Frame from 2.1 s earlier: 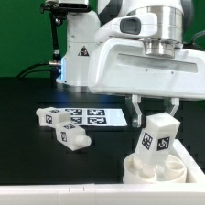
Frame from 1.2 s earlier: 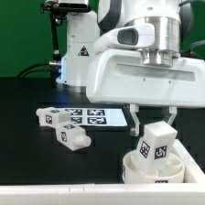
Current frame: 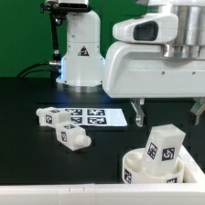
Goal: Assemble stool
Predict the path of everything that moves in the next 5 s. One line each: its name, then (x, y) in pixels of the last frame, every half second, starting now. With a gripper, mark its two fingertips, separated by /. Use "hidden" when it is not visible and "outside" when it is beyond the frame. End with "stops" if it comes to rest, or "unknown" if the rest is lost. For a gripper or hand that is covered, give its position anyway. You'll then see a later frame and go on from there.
white stool leg: (163, 153) (163, 153) (163, 153) (163, 153) (163, 153) (164, 154) (167, 155) (169, 155) stops
gripper: (147, 125)/(186, 124) (148, 127)/(190, 127) (152, 124)/(199, 132) (156, 124)/(197, 139) (161, 133)/(190, 149) (165, 137)/(183, 145) (161, 137)/(184, 142) (173, 138)/(191, 145) (179, 139)/(185, 147) (175, 135)/(192, 148) (165, 123)/outside

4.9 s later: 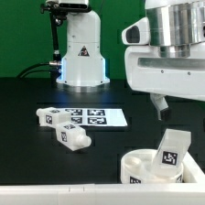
gripper: (168, 121)/outside (155, 123)/(202, 120) (149, 126)/(192, 120) (165, 130)/(183, 118) (168, 145)/(175, 130) (169, 149)/(176, 137) (160, 145)/(176, 141) (158, 144)/(180, 143) (163, 141)/(184, 146) (167, 140)/(180, 148) (171, 139)/(175, 150)

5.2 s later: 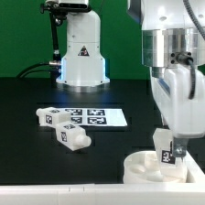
white stool leg: (170, 156) (170, 156) (170, 156) (170, 156) (170, 156) (172, 155) (176, 155) (174, 156) (177, 156) (181, 155) (181, 156)
gripper: (169, 138)/(178, 152) (158, 127)/(192, 138) (150, 131)/(195, 132) (150, 135)/(190, 131) (166, 150)/(184, 139) (167, 148)/(180, 143) (164, 145)/(187, 146) (165, 144)/(187, 148) (170, 141)/(182, 149) (182, 139)/(180, 148) (187, 140)/(183, 152)

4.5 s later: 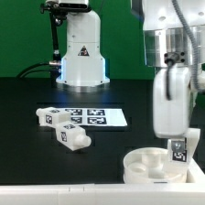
white stool leg: (181, 155) (181, 156) (182, 157) (182, 158) (182, 158) (182, 158) (182, 158) (182, 158) (180, 158) (177, 159) (177, 159)
gripper: (182, 139)/(180, 148) (187, 140)/(183, 152) (177, 126)/(197, 139) (168, 129)/outside (164, 134)/outside (166, 138)/(201, 129) (174, 148)/(191, 135) (164, 156)/(178, 141) (163, 151)/(178, 146) (159, 150)/(177, 147) (161, 150)/(179, 147)

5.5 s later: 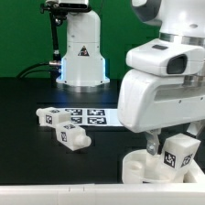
white stool leg: (177, 159) (177, 159) (175, 157) (162, 158) (151, 159) (140, 159) stops
round white stool seat: (153, 171) (153, 171) (152, 168) (154, 169) (155, 171) stops
gripper: (158, 152)/(186, 145) (166, 157)/(192, 147) (169, 154)/(187, 151) (156, 151)/(179, 154) (140, 147)/(159, 156) (132, 149)/(146, 159) (104, 117)/(130, 129) (102, 116)/(127, 128) (81, 114)/(94, 125) (86, 119)/(82, 131) (98, 123)/(79, 135)

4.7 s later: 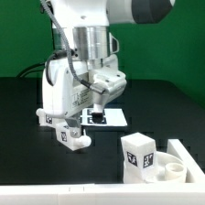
white stool leg: (72, 136) (72, 136) (72, 136) (73, 136) (76, 135) (82, 131) (84, 132) (81, 134) (81, 135) stops
gripper: (92, 122)/(77, 134) (101, 124)/(78, 136) (90, 129)/(63, 139) (90, 133)/(64, 143) (83, 135)/(68, 142) (82, 132)/(79, 139) (83, 133)/(90, 139) (79, 134)/(90, 139) (70, 132)/(94, 138) (58, 127)/(83, 135) (56, 126)/(76, 137)

